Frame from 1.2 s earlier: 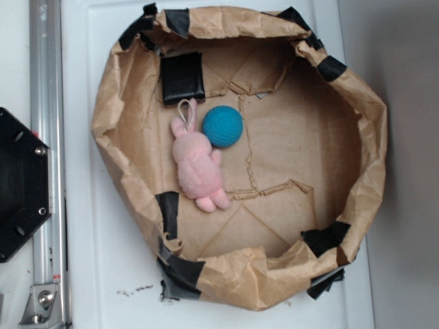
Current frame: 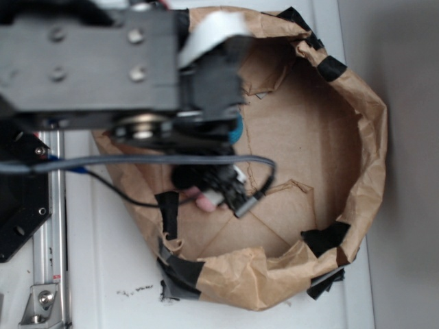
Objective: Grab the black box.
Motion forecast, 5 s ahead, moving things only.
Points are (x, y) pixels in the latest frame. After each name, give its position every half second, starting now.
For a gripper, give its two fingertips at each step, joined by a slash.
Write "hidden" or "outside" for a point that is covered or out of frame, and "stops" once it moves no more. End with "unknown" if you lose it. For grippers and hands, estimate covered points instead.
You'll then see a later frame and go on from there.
blue ball: (223, 126) (226, 119) (223, 114) (217, 116) hidden hidden hidden hidden hidden hidden hidden
robot gripper: (154, 113)/(230, 99) (147, 84)/(221, 77) (147, 70)/(230, 61) (140, 77)/(221, 62) (148, 93)/(215, 67) (158, 107)/(212, 71) (171, 110)/(228, 71) (163, 108)/(217, 73) (153, 102)/(207, 71) (152, 95)/(205, 69) (154, 87)/(205, 69)

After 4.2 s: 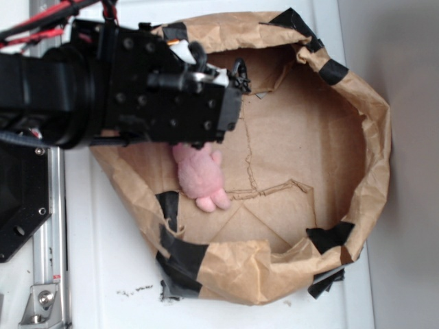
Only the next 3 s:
robot gripper: (151, 99)/(204, 69) (153, 91)/(205, 69) (155, 84)/(205, 69) (157, 76)/(206, 70) (168, 80)/(215, 76) (193, 96)/(243, 91) (208, 105)/(259, 99)

